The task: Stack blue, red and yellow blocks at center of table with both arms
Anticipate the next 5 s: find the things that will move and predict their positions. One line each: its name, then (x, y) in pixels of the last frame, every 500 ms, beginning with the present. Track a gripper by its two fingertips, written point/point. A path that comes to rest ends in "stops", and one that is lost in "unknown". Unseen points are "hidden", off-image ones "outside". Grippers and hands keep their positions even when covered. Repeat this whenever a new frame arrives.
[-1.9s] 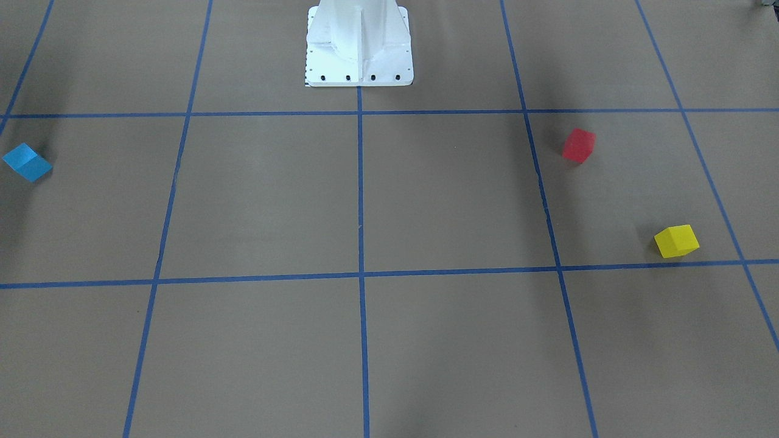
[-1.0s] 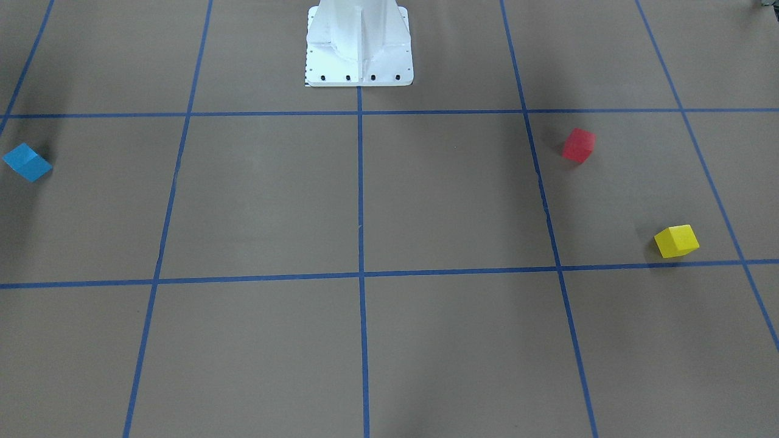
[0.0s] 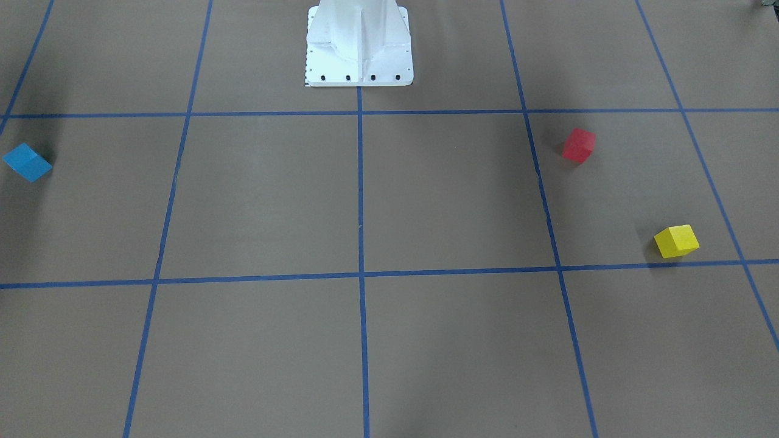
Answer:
blue block: (27, 162) (27, 162) (27, 162) (27, 162) (28, 162) (30, 162) (31, 162) (63, 184) (111, 217) (185, 223) (269, 221)
robot's right gripper: outside outside outside (16, 139)/outside (30, 145)/outside (45, 150)/(6, 171) (48, 155)/(18, 171) (61, 175)/(38, 188) (113, 209)/(88, 221) (233, 221)/(207, 228) (347, 218)/(321, 219)

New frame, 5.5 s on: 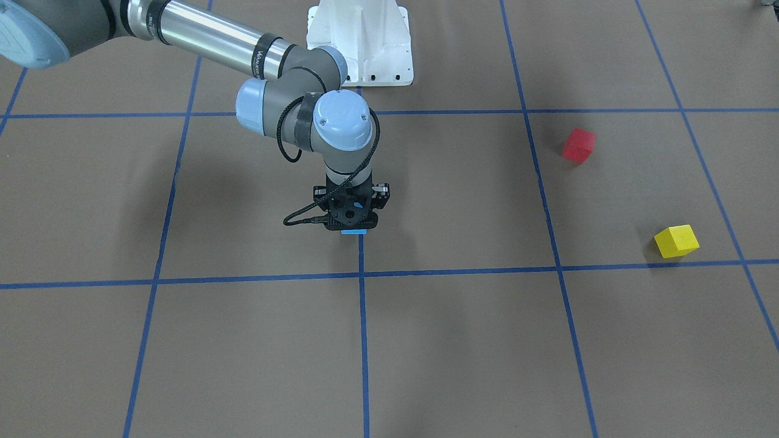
robot's left gripper: outside outside outside outside outside/(755, 151) (763, 207)/(713, 199) (684, 218)/(641, 205) (626, 176)/(587, 158) (604, 162)/(568, 144) (601, 154)/(566, 137) (585, 150)/(559, 137)
robot's right gripper: (366, 216)/(342, 217) (375, 216)/(345, 218) (380, 224)/(335, 228) (288, 269)/(234, 276) (50, 296)/outside outside outside stops

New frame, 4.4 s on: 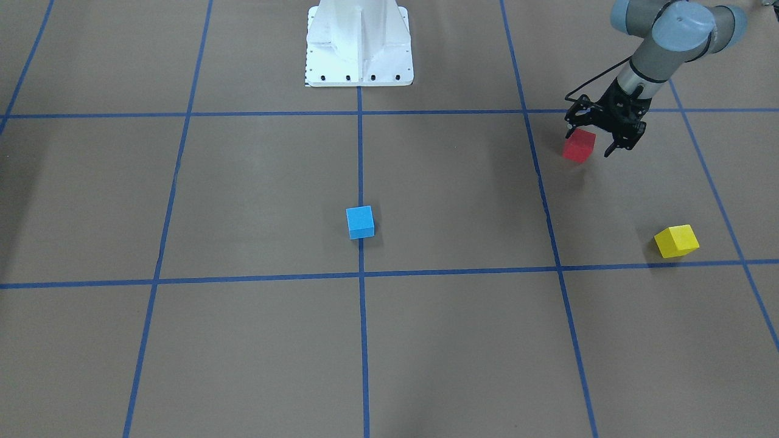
red block: (578, 146) (575, 144) (565, 139) (524, 146) (482, 152) (432, 171) (376, 200) (358, 209) stops
robot's left gripper: (603, 155)/(568, 138) (589, 150)/(558, 136) (575, 144)/(555, 134) (546, 144)/(524, 134) (462, 161)/(436, 155) (389, 188)/(362, 186) (370, 208)/(343, 208) (370, 208)/(344, 211) stops

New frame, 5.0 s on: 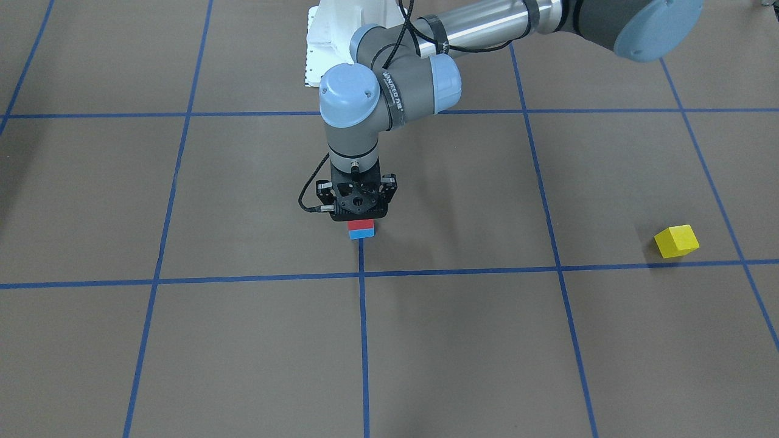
robot's left gripper: (372, 214)/(346, 216) (375, 215)/(349, 217) (381, 213)/(337, 215) (395, 204)/(348, 201) (545, 220)/(494, 207) (688, 224)/(636, 208) (722, 227)/(673, 223) (722, 241)/(679, 242) (717, 241)/(676, 243) (703, 241)/(663, 242) (690, 244)/(660, 244)

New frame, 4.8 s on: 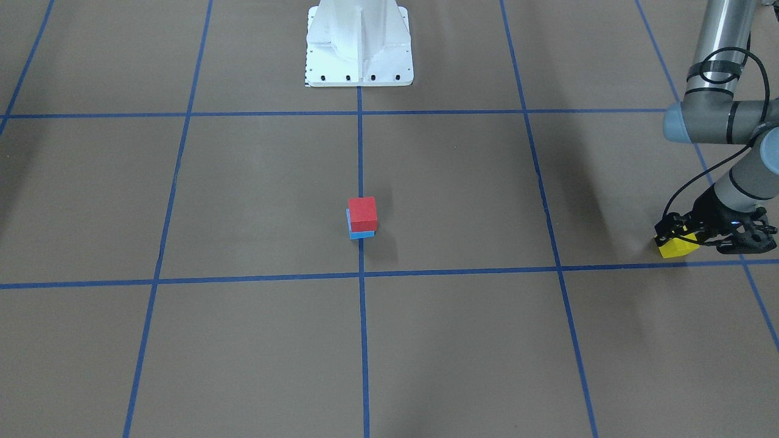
yellow block: (677, 241) (659, 233) (641, 224) (518, 202) (387, 181) (364, 186) (364, 191) (363, 196) stops
robot's left gripper: (696, 242)/(659, 243) (680, 244)/(657, 244) (658, 231)/(632, 230) (537, 202)/(508, 202) (394, 182)/(366, 184) (378, 189)/(350, 191) (375, 200)/(348, 202) (375, 203)/(348, 205) (376, 204)/(349, 206) (377, 205)/(349, 207) (386, 202)/(341, 204)

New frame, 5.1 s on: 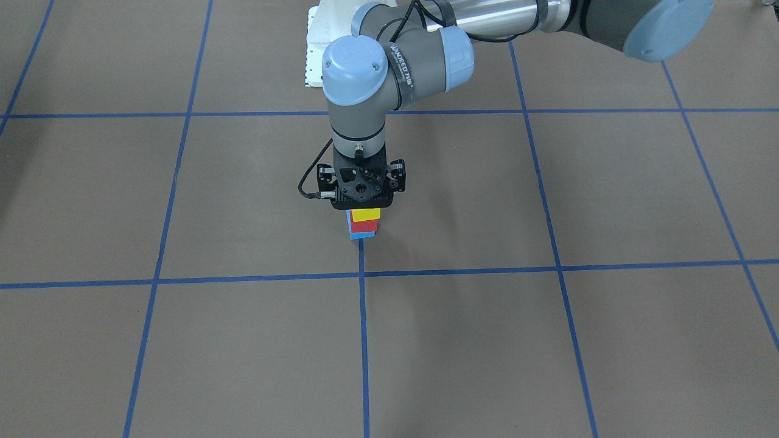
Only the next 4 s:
robot's left gripper: (386, 201)/(339, 203) (388, 185)/(338, 185) (509, 152)/(455, 144) (729, 150)/(665, 135) outside outside outside stops

